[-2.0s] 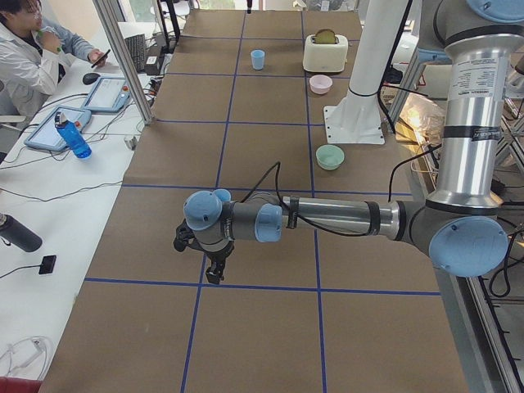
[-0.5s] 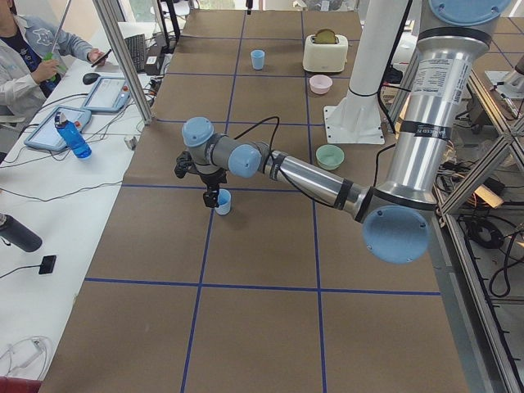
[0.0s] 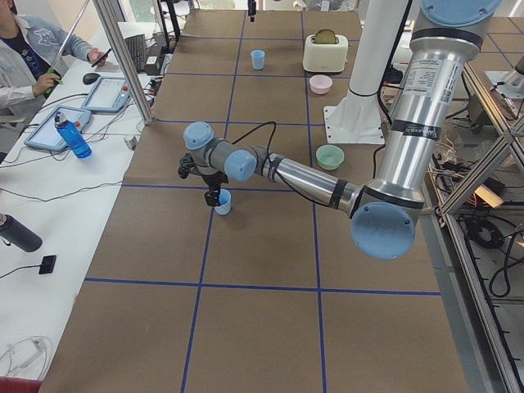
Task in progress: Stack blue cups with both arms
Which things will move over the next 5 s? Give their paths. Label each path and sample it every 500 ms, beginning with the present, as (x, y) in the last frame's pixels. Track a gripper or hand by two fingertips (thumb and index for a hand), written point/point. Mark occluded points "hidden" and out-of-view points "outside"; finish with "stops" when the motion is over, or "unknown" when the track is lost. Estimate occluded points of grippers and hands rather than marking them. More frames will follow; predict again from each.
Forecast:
light blue cup: (222, 201) (222, 201) (222, 201) (222, 201) (222, 201) (222, 201) (223, 199) (225, 196) (224, 189) (221, 181) (223, 165)
robot's left gripper: (218, 205)/(225, 184) (216, 208)/(223, 187) (215, 208)/(221, 190) (214, 208)/(220, 191) (217, 211)/(222, 195) (220, 211)/(224, 198) (222, 209)/(226, 199) (224, 204)/(225, 204) (224, 199)/(224, 199) (221, 190)/(221, 190) (214, 167)/(214, 166)
robot's right gripper: (253, 18)/(250, 12) (257, 27)/(253, 22) (258, 32)/(254, 27) (257, 38)/(252, 32) (256, 40)/(251, 34) (258, 44)/(252, 38) (259, 48)/(254, 42) (258, 51)/(254, 46) (257, 51)/(255, 49) (256, 50)/(256, 49) (254, 47)/(254, 47)

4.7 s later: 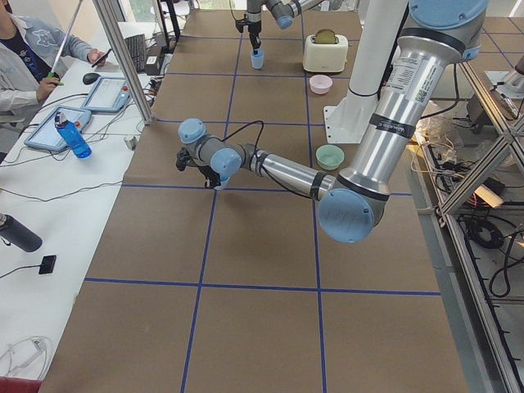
light blue cup: (220, 178) (225, 156) (231, 134) (235, 119) (239, 116) (241, 115) stops
light blue cup: (257, 59) (251, 56) (245, 52) (239, 50) (235, 49) (234, 49) (234, 50) (233, 52) (230, 57) (230, 69) (232, 83)
robot's left gripper: (219, 183)/(219, 183) (217, 156)/(217, 155) (231, 133)/(231, 132) (236, 121)/(236, 120) (240, 118)/(240, 118) (244, 119)/(244, 119) (246, 118)/(246, 117) (244, 120)/(245, 108) (233, 117)/(234, 101) (217, 126)/(219, 108) (203, 148)/(207, 129)
robot's right gripper: (255, 49)/(255, 49) (251, 45)/(251, 45) (244, 42)/(244, 42) (238, 40)/(238, 39) (235, 39)/(235, 39) (233, 40)/(233, 40) (233, 41)/(233, 41) (232, 42)/(232, 41) (229, 46)/(229, 46) (228, 63)/(228, 62) (229, 80)/(229, 79)

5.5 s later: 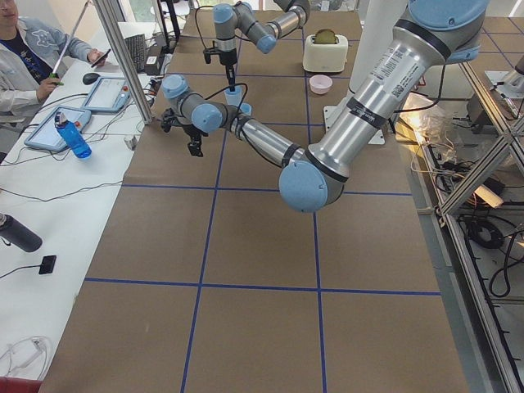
light blue cup: (233, 97) (236, 98) (237, 98) (238, 98) (239, 99) (240, 99) (242, 105) (243, 111) stops
robot's left gripper: (201, 155)/(206, 136) (201, 157)/(206, 139) (201, 156)/(206, 138) (202, 156)/(207, 137) (202, 157)/(208, 138) (203, 157)/(208, 139) (203, 158)/(208, 139) (203, 158)/(208, 139) (203, 158)/(208, 139) (200, 158)/(205, 139) (187, 175)/(196, 155)
robot's right gripper: (232, 88)/(232, 88) (235, 88)/(235, 87) (237, 89)/(237, 88) (238, 90)/(238, 89) (238, 90)/(238, 90) (239, 91)/(239, 90) (242, 93)/(241, 92) (242, 94)/(242, 93) (242, 95)/(240, 89) (234, 85)/(230, 78) (226, 47)/(224, 40)

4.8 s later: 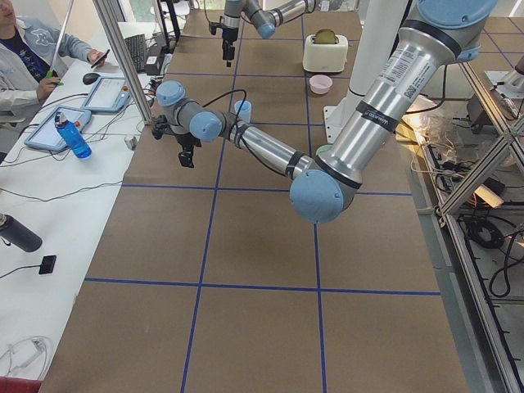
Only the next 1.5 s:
hand on the left: (55, 78)/(61, 81) (44, 66)/(50, 69) (32, 54)/(39, 57) (25, 46)/(32, 48)
robot's left gripper: (192, 167)/(199, 148) (179, 193)/(190, 173) (176, 229)/(190, 207) (184, 260)/(197, 236)
robot's right gripper: (228, 63)/(224, 56) (229, 22)/(229, 15) (241, 2)/outside outside

